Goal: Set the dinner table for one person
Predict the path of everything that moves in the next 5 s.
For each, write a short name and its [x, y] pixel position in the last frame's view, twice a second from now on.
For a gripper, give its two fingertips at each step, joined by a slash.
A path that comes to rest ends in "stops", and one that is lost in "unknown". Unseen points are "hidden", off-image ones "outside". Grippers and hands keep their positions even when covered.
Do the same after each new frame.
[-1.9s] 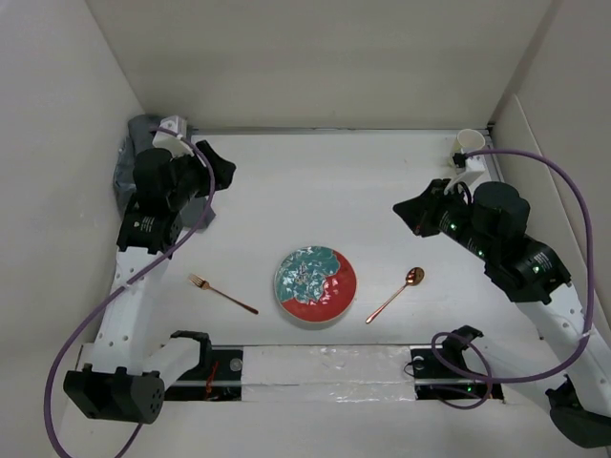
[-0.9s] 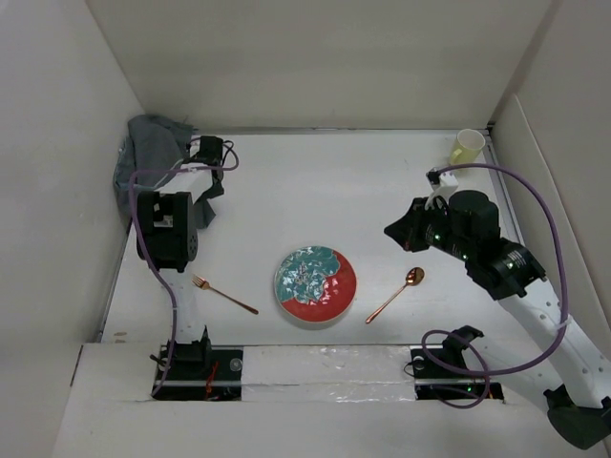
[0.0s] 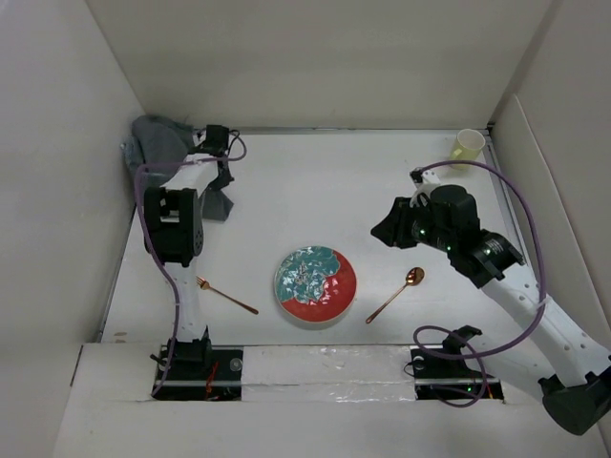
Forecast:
grey striped cloth placemat: [170, 167] [261, 158] [296, 182] [296, 182] [296, 182] [300, 180] [325, 166] [328, 162] [314, 137] [313, 167] [317, 188]
robot's left gripper: [218, 186]/[221, 186] [282, 108]/[284, 108] [229, 189]/[231, 188] [230, 193]/[232, 192] [233, 196]/[235, 195] [227, 179]/[229, 178] [173, 97]/[175, 95] [213, 108]/[215, 106] [201, 94]/[203, 92] [237, 228]/[238, 226] [235, 234]/[236, 233]
robot's right gripper: [370, 230]/[376, 230] [358, 219]/[372, 219] [358, 220]/[376, 225] [353, 214]/[367, 221] [358, 211]/[362, 214] [368, 199]/[368, 199] [457, 86]/[457, 86] [424, 91]/[424, 91] [425, 85]/[425, 85] [400, 211]/[400, 211] [406, 235]/[406, 235]

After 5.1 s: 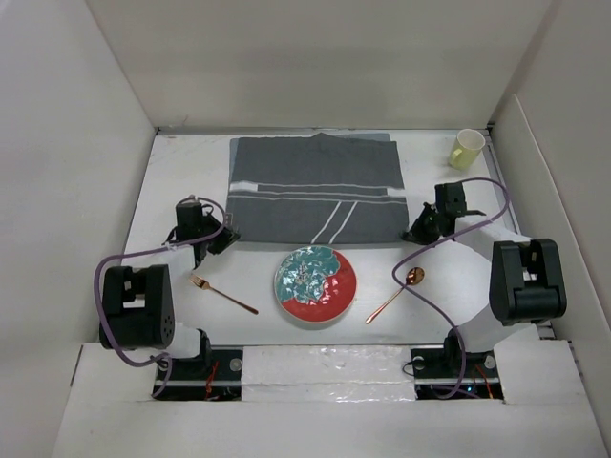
red and teal plate: [315, 284] [315, 284] [315, 284] [315, 284] [315, 284] [305, 269] [299, 218] [307, 193] [311, 193] [313, 201] [314, 204]
robot's left gripper: [235, 237]/[236, 235] [235, 252]/[237, 250] [229, 253]/[236, 247] [220, 207]/[222, 206] [223, 150]/[226, 148] [221, 157]/[225, 155] [216, 157]/[221, 154] [215, 173]/[220, 170] [217, 177]/[222, 175] [227, 182]/[233, 180] [251, 203]/[258, 202]
robot's right gripper: [406, 238]/[406, 238] [411, 243]/[411, 243] [411, 240]/[418, 245] [374, 259]/[381, 261] [341, 280]/[353, 283] [340, 282]/[340, 282] [337, 231]/[337, 231] [335, 187]/[335, 187] [339, 207]/[339, 207] [340, 209]/[350, 217] [400, 180]/[400, 180]

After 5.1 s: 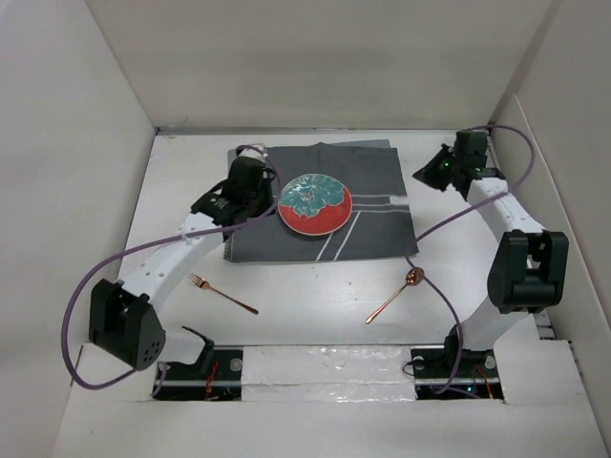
pale yellow mug: hidden [467, 149] [465, 149] [458, 147] [431, 141] [397, 152] [388, 154] stops
robot's left gripper: [264, 202]/[271, 202] [271, 200]/[281, 201] [295, 203]/[307, 206] [295, 195]/[308, 198] [284, 180]/[296, 182] [277, 181]/[290, 181] [278, 181]/[291, 182] [283, 184]/[287, 184] [274, 224]/[287, 227] [268, 234]/[282, 238] [263, 235]/[277, 240]
robot's right gripper: [413, 175]/[413, 175] [479, 127]/[485, 134] [476, 146]/[486, 158] [474, 159]/[474, 160] [422, 128]/[423, 128] [403, 156]/[404, 156] [397, 145]/[406, 150] [418, 146]/[418, 146] [395, 279]/[406, 286] [384, 293]/[393, 299] [387, 298]/[391, 302]

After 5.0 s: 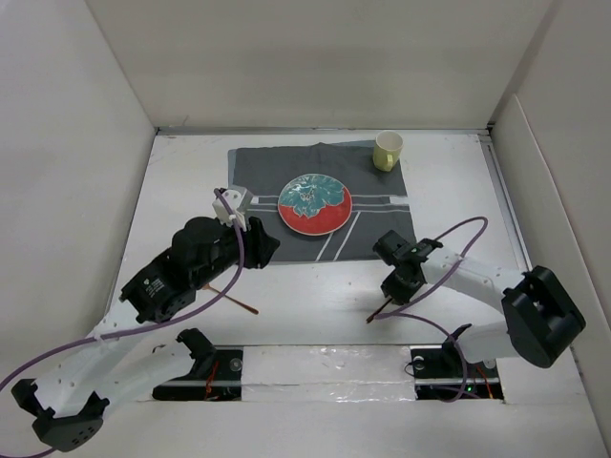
copper spoon: [397, 293] [386, 290] [356, 295] [357, 299] [356, 298] [356, 297] [366, 262] [369, 201] stops
robot's left gripper: [264, 236]/[278, 240] [254, 231]/[268, 236] [256, 233]/[270, 238] [263, 235]/[277, 240] [267, 233]/[281, 237] [266, 230]/[280, 233] [260, 219]/[275, 222] [262, 192]/[279, 190] [260, 188]/[275, 184] [259, 191]/[274, 187] [255, 156]/[258, 155]
robot's right gripper: [388, 297]/[393, 302] [378, 300]/[378, 300] [353, 305]/[353, 305] [352, 301]/[359, 303] [357, 283]/[360, 284] [355, 292]/[356, 292] [368, 256]/[368, 256] [369, 195]/[369, 195] [368, 195]/[368, 195] [366, 196]/[371, 197] [326, 196]/[326, 196]

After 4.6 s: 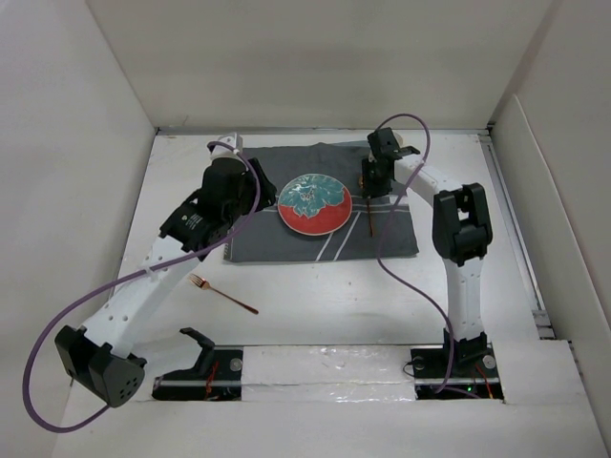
copper fork: [222, 294] [222, 294] [222, 294] [221, 296] [224, 280] [244, 218] [259, 203] [261, 210] stops
robot's left gripper: [258, 192]/[273, 188] [247, 146]/[250, 146] [190, 167]/[203, 164] [198, 185]/[211, 183] [196, 188]/[209, 185] [214, 186]/[227, 183] [227, 187]/[240, 184] [229, 185]/[242, 182] [224, 186]/[246, 182] [218, 160]/[260, 150] [204, 173]/[245, 158]
robot's right gripper: [365, 196]/[371, 196] [292, 218]/[292, 218] [220, 300]/[233, 286] [209, 298]/[217, 288] [216, 289]/[216, 289] [256, 178]/[256, 178] [262, 196]/[262, 196] [262, 203]/[262, 203] [245, 193]/[264, 196] [303, 144]/[332, 147] [449, 174]/[476, 194]

